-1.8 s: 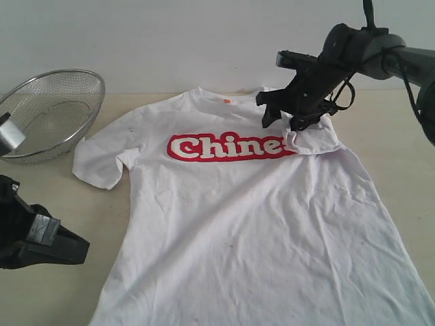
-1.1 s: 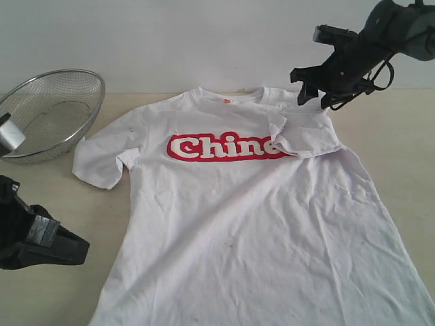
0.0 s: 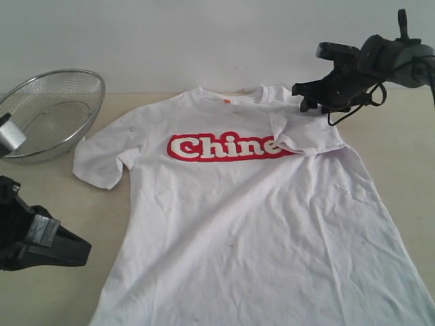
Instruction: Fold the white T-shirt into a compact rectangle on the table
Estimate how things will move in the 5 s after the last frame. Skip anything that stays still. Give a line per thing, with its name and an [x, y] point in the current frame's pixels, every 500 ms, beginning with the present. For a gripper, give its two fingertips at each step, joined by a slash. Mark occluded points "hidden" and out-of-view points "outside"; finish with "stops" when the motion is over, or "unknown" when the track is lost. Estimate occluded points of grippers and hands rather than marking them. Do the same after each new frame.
robot's right gripper: [302, 110]/[323, 113] [313, 109]/[334, 112] [315, 119]/[316, 119] [329, 139]/[329, 139] [319, 99]/[319, 99] [297, 112]/[298, 112] [296, 119]/[296, 119] [265, 122]/[265, 122] [324, 113]/[324, 113] [325, 140]/[326, 140] [336, 140]/[337, 140]

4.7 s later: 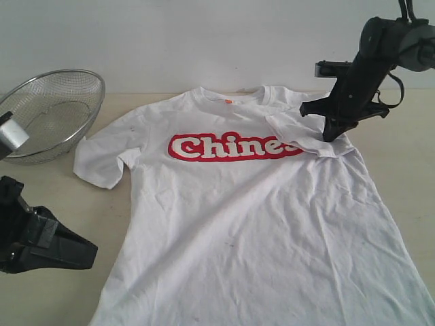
white T-shirt: [252, 225] [257, 225] [262, 225] stops
robot's left gripper: [94, 259]/[96, 259] [95, 258]/[97, 258] [95, 248]/[98, 248] [90, 218]/[93, 218] [70, 186]/[97, 171] [84, 181]/[107, 165] [113, 180]/[130, 164] [124, 173]/[126, 171] [127, 154]/[129, 153] [134, 174]/[137, 174] [121, 156]/[144, 158]
robot's right gripper: [328, 140]/[328, 140] [346, 140]/[346, 140] [352, 138]/[352, 138] [331, 89]/[331, 89] [278, 102]/[278, 102] [272, 102]/[272, 102] [272, 103]/[272, 103] [265, 102]/[265, 102] [208, 120]/[209, 120] [211, 133]/[211, 133] [211, 133]/[211, 133]

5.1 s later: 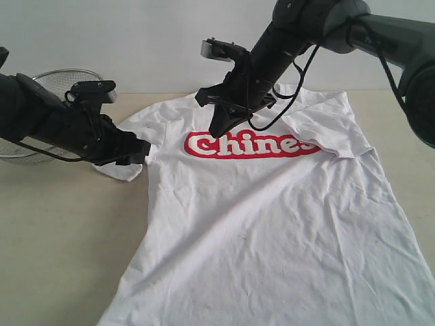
robot's left gripper: [121, 158]/[144, 160] [127, 168]/[148, 173] [129, 175]/[133, 177] [125, 151]/[127, 152] [181, 133]/[183, 134] [203, 142]/[205, 142] [191, 139]/[217, 145] [190, 114]/[216, 120] [115, 101]/[122, 101] [88, 139]/[96, 137] [133, 148]/[151, 124]
robot's right gripper: [211, 133]/[211, 133] [211, 133]/[211, 133] [211, 133]/[211, 133] [211, 133]/[211, 133] [211, 133]/[211, 133] [211, 133]/[211, 133] [215, 132]/[215, 132] [221, 127]/[222, 127] [224, 109]/[225, 109] [176, 119]/[195, 107] [178, 124]/[193, 116]

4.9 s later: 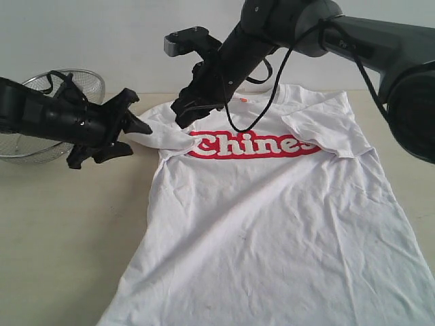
robot's left gripper: [130, 150]/[149, 130] [136, 162]/[154, 139] [138, 151]/[154, 128] [143, 139]/[154, 124] [156, 106]/[157, 104] [159, 112]/[160, 111] [156, 129]/[171, 115] [158, 118]/[161, 116] [151, 122]/[160, 115] [148, 126]/[163, 114] [151, 118]/[153, 117]
robot's right gripper: [177, 123]/[193, 114] [178, 124]/[193, 116] [177, 124]/[193, 116] [177, 124]/[192, 116] [177, 124]/[192, 116] [177, 124]/[192, 116] [178, 128]/[193, 120] [178, 130]/[193, 123] stops

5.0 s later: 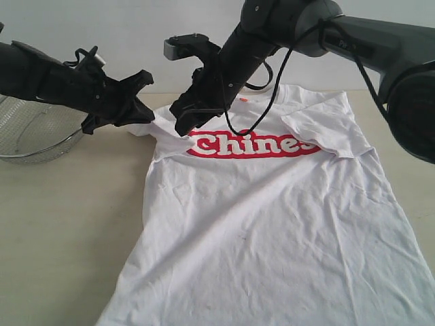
robot's left gripper: [151, 118]/[153, 117] [155, 90]/[156, 89] [149, 103]/[151, 102] [122, 131]/[125, 131] [124, 163]/[127, 163] [125, 162]/[127, 161] [125, 162]/[127, 161] [125, 162]/[127, 161] stops
robot's right gripper: [177, 131]/[192, 124] [178, 127]/[194, 122] [208, 93]/[224, 88] [204, 61]/[216, 59] [175, 127]/[191, 120] [169, 114]/[186, 107] [161, 121]/[177, 114] [171, 132]/[186, 124] [180, 138]/[187, 134] [185, 122]/[185, 122] [198, 125]/[198, 125]

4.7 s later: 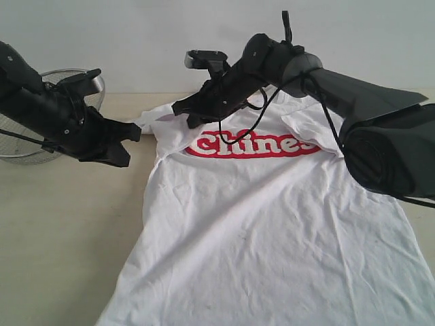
robot's left gripper: [125, 162]/[127, 162] [126, 165]/[128, 164] [132, 160]/[134, 159] [165, 156]/[167, 155] [176, 140]/[178, 139] [167, 161]/[169, 160] [159, 167]/[161, 166] [139, 164]/[141, 163] [161, 140]/[163, 139] [162, 157]/[164, 156] [149, 163]/[151, 162]
robot's right gripper: [188, 124]/[189, 124] [210, 119]/[211, 119] [207, 134]/[207, 134] [195, 150]/[196, 150] [190, 146]/[190, 146] [197, 139]/[198, 139] [184, 141]/[212, 141] [211, 125]/[237, 126] [200, 115]/[201, 115] [201, 120]/[202, 120] [199, 120]/[200, 120]

